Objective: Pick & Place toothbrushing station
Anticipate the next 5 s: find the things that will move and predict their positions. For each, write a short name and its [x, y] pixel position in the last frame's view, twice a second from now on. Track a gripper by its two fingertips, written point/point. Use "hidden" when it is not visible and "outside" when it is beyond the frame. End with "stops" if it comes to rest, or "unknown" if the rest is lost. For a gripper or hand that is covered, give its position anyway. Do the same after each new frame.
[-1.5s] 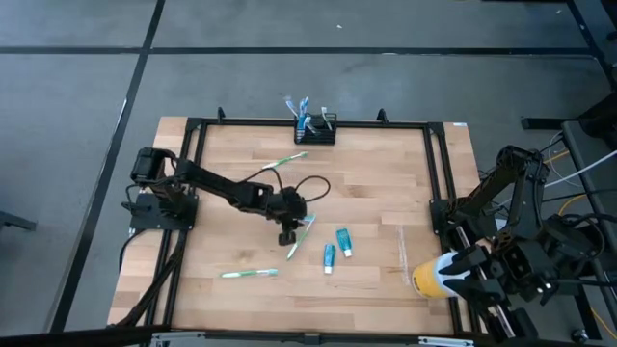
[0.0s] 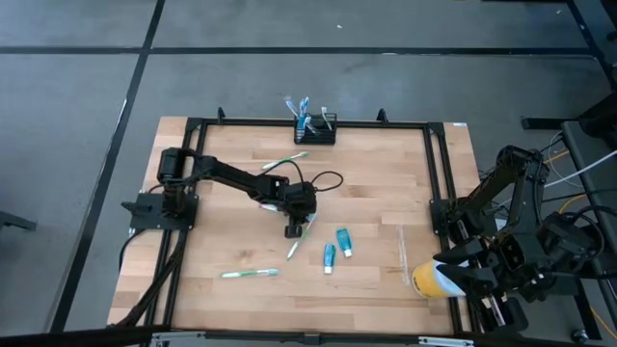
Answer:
blue toothbrush: [286, 213] [293, 170] [300, 126] [303, 103] [301, 109] [300, 116] stops
robot's left gripper: [307, 219]/[307, 223] [312, 204]/[312, 205] [311, 101]/[312, 101] [313, 80]/[314, 81] [312, 84]/[312, 84] [298, 102]/[299, 102] [303, 113]/[305, 114] [297, 102]/[303, 106] [278, 144]/[283, 151] [295, 199]/[298, 204] [310, 215]/[314, 218]
robot's right gripper: [437, 265]/[434, 257] [437, 265]/[434, 257] [439, 268]/[437, 259] [433, 257]/[431, 249] [432, 249]/[431, 242] [431, 249]/[430, 241] [435, 256]/[434, 248] [438, 262]/[436, 254] [440, 261]/[439, 253] stops

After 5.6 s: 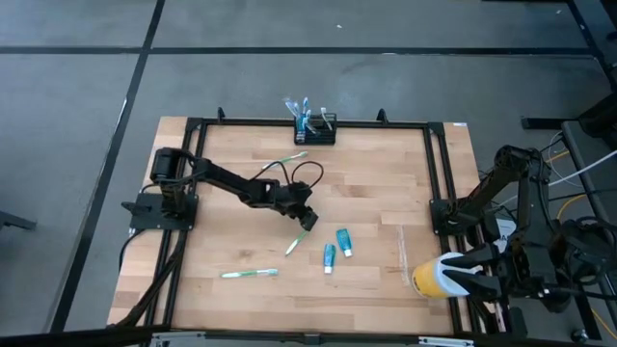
green and white toothbrush: [303, 234] [303, 234] [307, 230] [321, 203] [328, 167] [324, 121] [335, 108] [334, 108] [331, 114] [329, 121] [327, 126]
robot's left gripper: [313, 214]/[317, 217] [313, 213]/[316, 216] [323, 214]/[324, 215] [336, 190]/[336, 191] [335, 153]/[335, 153] [325, 107]/[325, 107] [335, 95]/[335, 95] [340, 93]/[340, 93] [340, 101]/[340, 101] [340, 106]/[342, 108] [342, 111]/[347, 118]
robot's right gripper: [443, 269]/[441, 261] [444, 272]/[443, 263] [436, 266]/[435, 258] [430, 266]/[429, 258] [429, 266]/[428, 258] [425, 265]/[425, 257] stops

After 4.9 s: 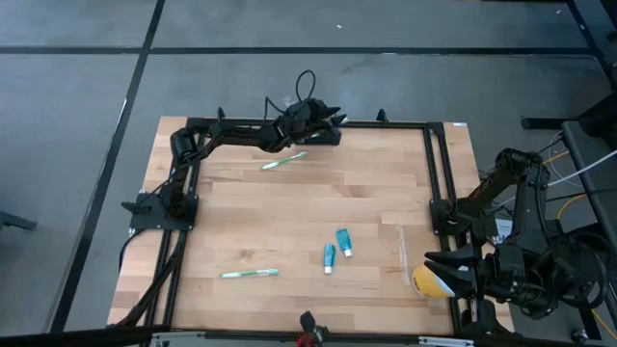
robot's left gripper: [342, 109]/[347, 115] [306, 136]/[310, 144] [291, 164]/[294, 169] [301, 154]/[305, 160] [306, 154]/[310, 160] [299, 151]/[303, 157] [301, 149]/[305, 154] [302, 152]/[307, 157] [304, 153]/[305, 155] [303, 159]/[303, 159] [294, 159]/[296, 163]
robot's right gripper: [425, 261]/[425, 254] [426, 265]/[426, 257] [426, 271]/[426, 263] [424, 275]/[425, 268] [425, 274]/[426, 267] [424, 277]/[424, 269] [422, 279]/[423, 271] [422, 281]/[423, 273] [419, 285]/[419, 278] [419, 289]/[419, 281] [416, 295]/[416, 288]

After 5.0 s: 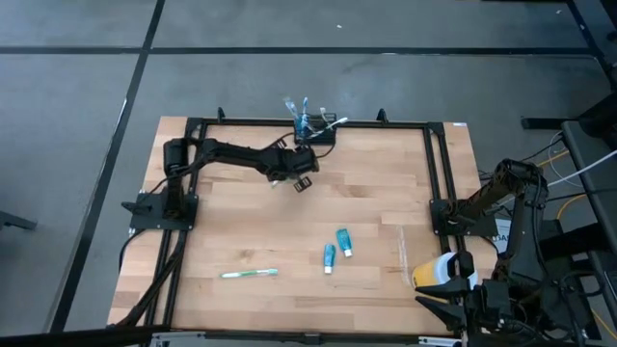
blue toothbrush: [299, 119] [299, 119] [299, 119] [299, 133] [300, 162] [298, 171] stops
green and white toothbrush: [327, 127] [327, 127] [327, 127] [326, 140] [327, 167] [342, 198] [345, 204] stops
green and white toothbrush: [287, 169] [287, 169] [286, 170] [290, 196] [291, 201] [293, 211] [294, 219] stops
black wire toothbrush holder: [315, 129] [315, 129] [315, 129] [315, 135] [315, 150] [315, 155] stops
green and white toothbrush: [327, 121] [327, 121] [327, 121] [326, 133] [327, 160] [326, 170] stops
blue toothbrush: [298, 117] [298, 117] [298, 117] [299, 130] [299, 155] [299, 161] stops
blue toothbrush: [304, 117] [304, 117] [304, 117] [304, 135] [302, 163] [301, 171] stops
robot's left gripper: [294, 159]/[296, 163] [287, 158]/[293, 163] [286, 168]/[290, 172] [285, 196]/[286, 197] [288, 205]/[289, 206] [290, 208]/[291, 209] [294, 227]/[296, 230] [311, 255]/[312, 259] [314, 268]/[314, 273] [317, 247]/[317, 251] [311, 174]/[312, 177]
robot's right gripper: [416, 295]/[416, 288] [416, 301]/[415, 293] [415, 302]/[415, 294] [416, 305]/[415, 297] [418, 304]/[418, 296] [419, 304]/[418, 296] [431, 292]/[430, 283] [452, 288]/[450, 278] [453, 289]/[450, 279] [447, 292]/[444, 282] [428, 252]/[429, 245]

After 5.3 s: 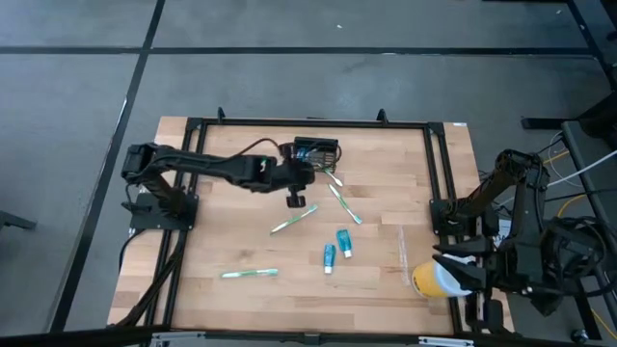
robot's left gripper: [308, 167]/[309, 174] [308, 159]/[307, 167] [312, 159]/[312, 166] [312, 157]/[313, 164] [312, 151]/[313, 157] [309, 146]/[310, 152] [305, 148]/[307, 154] [304, 153]/[305, 159] stops

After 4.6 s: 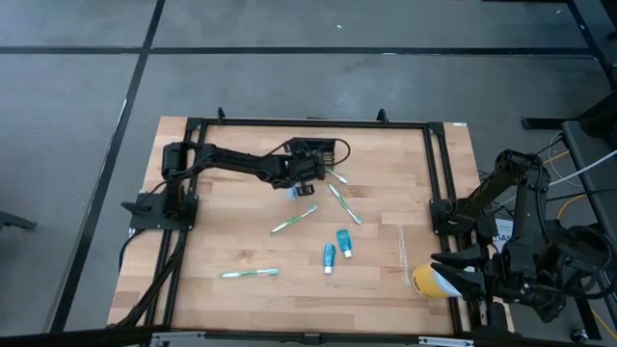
blue toothbrush: [296, 175] [294, 173] [294, 175] [295, 179] [292, 174] [287, 164] [284, 160] [285, 160] [289, 163] [292, 167] [293, 168]
green and white toothbrush: [328, 171] [327, 170] [325, 172] [327, 173] [325, 172] [318, 167] [314, 164] [314, 165] [318, 167] [323, 168] [324, 169]
blue toothbrush: hidden hidden hidden hidden [295, 174] [293, 169] [290, 164] [291, 163] [293, 162] stops
blue toothbrush: [298, 177] [296, 174] [296, 177] [298, 189] [295, 196] [287, 190] [283, 185] [284, 184] [288, 183] [293, 182] [294, 182]
robot's left gripper: [306, 158]/[307, 164] [303, 158]/[305, 162] [305, 162]/[305, 162] [302, 162]/[302, 162] [306, 159]/[306, 159] [299, 153]/[299, 153] [296, 146]/[296, 146] [296, 152]/[296, 152] [304, 135]/[304, 137] [304, 133]/[305, 137] [324, 155]/[325, 160]
robot's right gripper: [431, 263]/[431, 255] [431, 263]/[431, 256] [432, 264]/[432, 257] [431, 265]/[431, 257] [432, 267]/[432, 259] [433, 269]/[432, 261] [433, 267]/[433, 260] [431, 262]/[431, 254] [429, 257]/[428, 249] [431, 248]/[431, 241] [440, 247]/[440, 239]

